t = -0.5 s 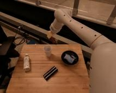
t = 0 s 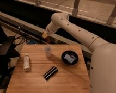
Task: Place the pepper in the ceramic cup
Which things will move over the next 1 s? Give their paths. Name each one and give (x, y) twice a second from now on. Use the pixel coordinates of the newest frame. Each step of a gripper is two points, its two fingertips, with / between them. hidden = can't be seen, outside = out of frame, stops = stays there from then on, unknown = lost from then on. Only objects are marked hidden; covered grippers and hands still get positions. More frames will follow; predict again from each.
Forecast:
red pepper: (47, 38) (44, 37) (43, 39)
robot's right gripper: (44, 37)/(45, 36) (41, 37)/(44, 35) (38, 39)/(45, 35)

